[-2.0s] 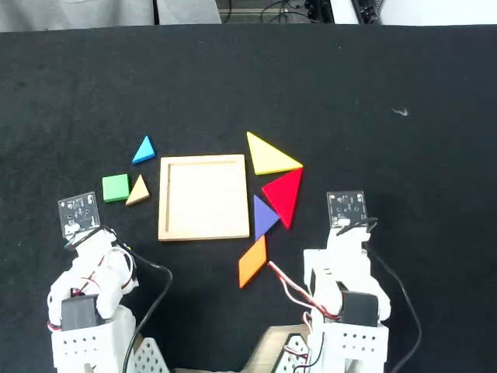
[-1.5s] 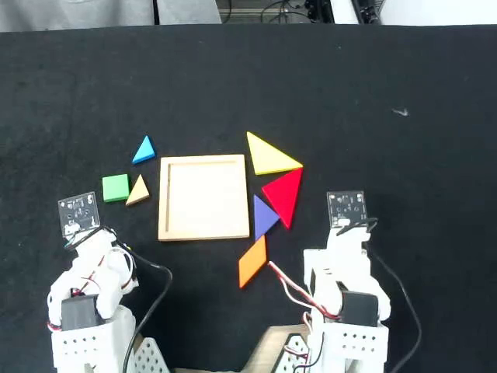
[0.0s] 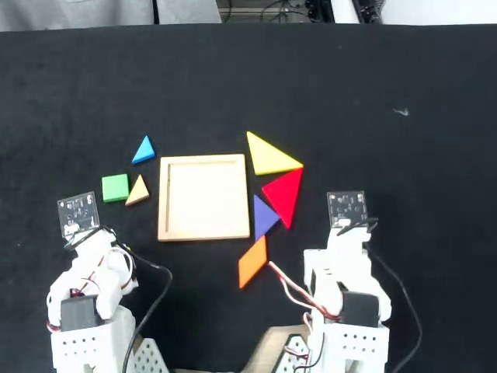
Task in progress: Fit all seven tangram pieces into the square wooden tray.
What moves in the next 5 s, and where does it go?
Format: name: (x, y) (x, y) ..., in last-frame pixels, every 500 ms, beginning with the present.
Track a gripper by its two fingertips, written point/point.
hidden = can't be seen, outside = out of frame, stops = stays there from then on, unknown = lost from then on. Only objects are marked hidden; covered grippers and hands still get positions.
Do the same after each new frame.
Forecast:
left gripper: (101, 247)/(110, 245) (101, 247)/(110, 245) (101, 244)/(111, 242) (104, 228)/(113, 226) (106, 211)/(115, 210) (121, 186)/(129, 186) (125, 181)/(135, 181) (125, 186)/(134, 185) (125, 192)/(133, 190) stops
right gripper: (335, 242)/(345, 242) (335, 242)/(345, 242) (336, 236)/(345, 236) (338, 206)/(346, 206) (340, 175)/(347, 175) (336, 175)/(344, 174) (318, 167)/(335, 161) (296, 169)/(313, 155) (273, 174)/(289, 153) (261, 177)/(275, 152) (263, 176)/(277, 150)

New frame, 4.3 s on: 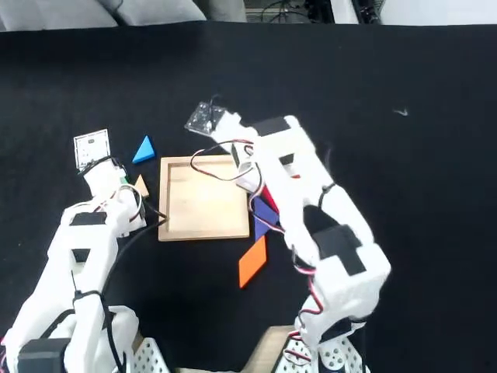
right gripper: (259, 177)/(274, 152) (263, 177)/(277, 150) (264, 176)/(277, 151) (265, 174)/(277, 151) (268, 167)/(278, 146) (272, 159)/(280, 142) (274, 162)/(281, 147) (276, 164)/(282, 151) (278, 166)/(283, 155) (274, 157)/(278, 148) (273, 147)/(276, 139)

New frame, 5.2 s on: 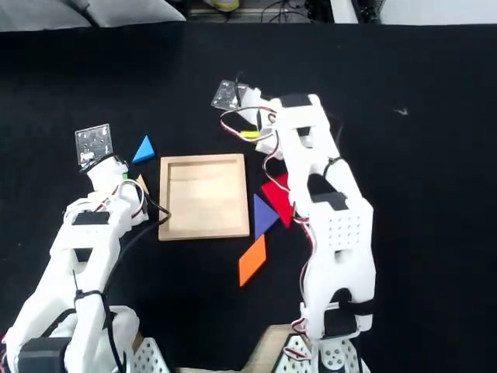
large yellow triangle: (273, 137) (289, 122) (255, 141) (206, 208) (207, 218) (200, 214) (201, 214) (202, 213) (203, 213) (200, 222) (199, 224)
left gripper: (127, 192)/(136, 189) (127, 192)/(136, 189) (118, 194)/(127, 190) (87, 225)/(96, 221) (91, 226)/(99, 223) (91, 226)/(99, 223) (91, 226)/(99, 223) (91, 226)/(99, 223) (91, 226)/(99, 223) (91, 222)/(99, 219) (91, 221)/(99, 218)
right gripper: (273, 143)/(276, 134) (287, 127)/(290, 119) (254, 146)/(256, 137) (206, 212)/(207, 203) (206, 220)/(206, 211) (201, 218)/(201, 207) (204, 208)/(206, 196) (207, 198)/(211, 185) (209, 192)/(213, 177) (199, 201)/(203, 188) (246, 179)/(258, 167)

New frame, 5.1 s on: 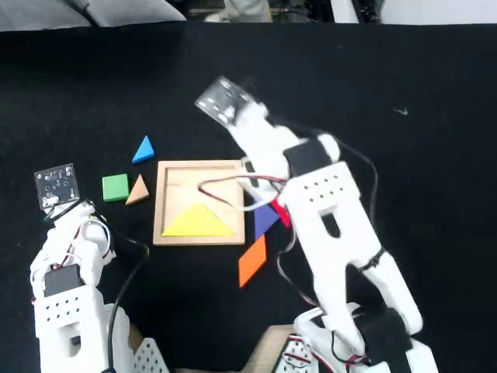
large red triangle: (284, 194) (284, 194) (285, 194) (286, 194) (287, 195) (290, 195) (295, 190) (293, 192) (278, 171) (237, 159) (197, 175)
right gripper: (258, 173)/(272, 161) (267, 184)/(288, 179) (271, 192)/(298, 191) (270, 195)/(299, 194) (269, 198)/(299, 197) (281, 186)/(304, 189) (293, 185)/(302, 187) (291, 188)/(300, 190) (275, 170)/(285, 170) (235, 159)/(244, 157) (195, 174)/(204, 173)

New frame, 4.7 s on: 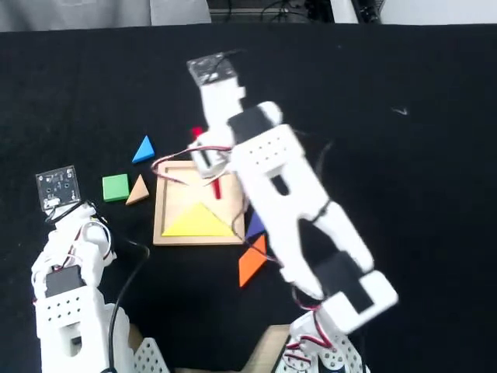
large red triangle: (209, 163) (190, 182) (173, 198) (173, 194) (175, 191) (187, 188) (189, 186) (187, 189) (178, 200) stops
left gripper: (92, 225)/(101, 222) (86, 232)/(95, 228) stops
right gripper: (207, 164)/(216, 162) (187, 181)/(197, 180) (171, 196)/(180, 196) (169, 192)/(182, 192) (170, 189)/(186, 189) (184, 185)/(201, 186) (195, 170)/(209, 169) (201, 172)/(213, 170) (188, 180)/(200, 177) (206, 173)/(219, 168) (233, 163)/(246, 155)

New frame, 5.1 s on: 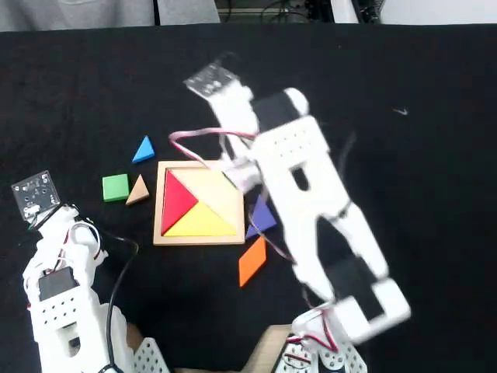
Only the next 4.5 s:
orange parallelogram: (252, 261) hidden hidden hidden (291, 237) (292, 240) (293, 240) (289, 237) (271, 211) (238, 202)
right gripper: (238, 161)/(252, 152) (239, 220)/(249, 207) (240, 280)/(246, 262) (259, 267)/(268, 250) (280, 248)/(295, 233) (284, 236)/(302, 226) (282, 240)/(301, 230) (279, 239)/(297, 231) (263, 214)/(280, 205) (230, 201)/(247, 199)

